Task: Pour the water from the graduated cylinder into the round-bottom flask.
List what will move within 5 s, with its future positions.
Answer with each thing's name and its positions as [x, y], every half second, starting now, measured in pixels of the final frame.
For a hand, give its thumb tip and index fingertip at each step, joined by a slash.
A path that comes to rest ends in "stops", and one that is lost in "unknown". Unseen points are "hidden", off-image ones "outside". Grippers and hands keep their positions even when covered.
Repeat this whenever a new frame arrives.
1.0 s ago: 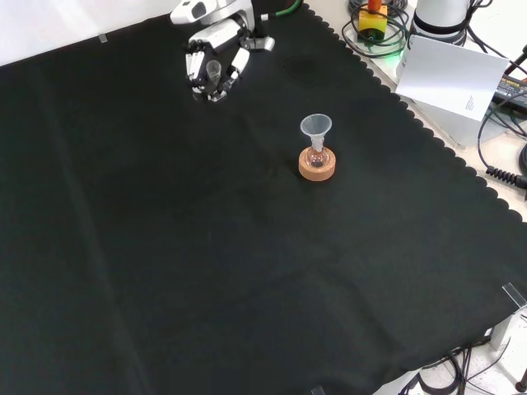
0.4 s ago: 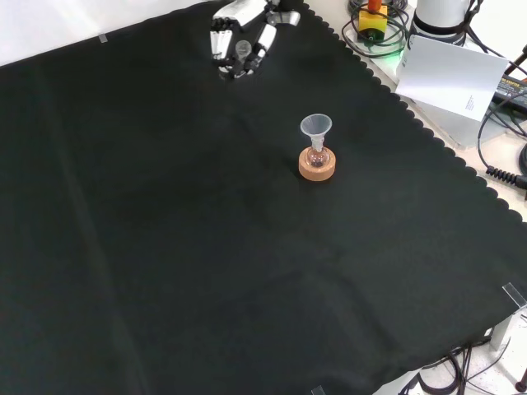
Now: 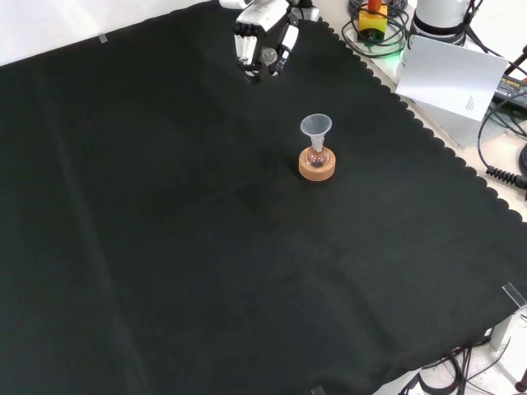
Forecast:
clear graduated cylinder: [265, 59] [277, 67] [286, 75] [294, 80] [306, 84] [311, 89] [310, 93] [308, 97] [309, 99] [304, 94] [310, 97]
white robot hand: [275, 70]/[251, 72] [289, 75]/[265, 81] [300, 77]/[275, 88] [306, 81]/[283, 94] [316, 83]/[294, 99] [321, 86]/[299, 103] [319, 89]/[298, 105] [317, 92]/[296, 107] [319, 93]/[298, 109] [314, 88]/[292, 103] [319, 91]/[300, 106]

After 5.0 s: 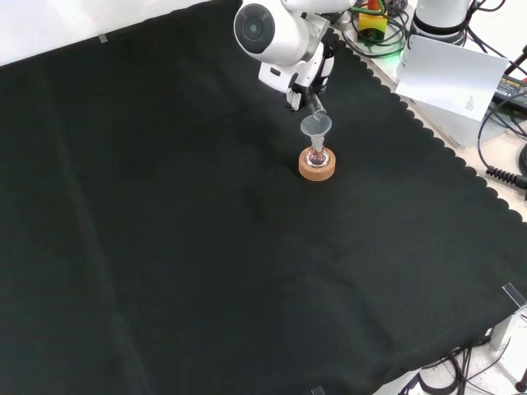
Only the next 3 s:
clear graduated cylinder: [310, 97] [310, 94] [313, 97] [317, 102] [309, 96] [293, 80] [284, 69]
white robot hand: [319, 91]/[300, 106] [318, 87]/[299, 103] [321, 90]/[302, 106] [324, 96]/[305, 112] [319, 91]/[298, 106] [306, 79]/[282, 92] [298, 73]/[274, 85]

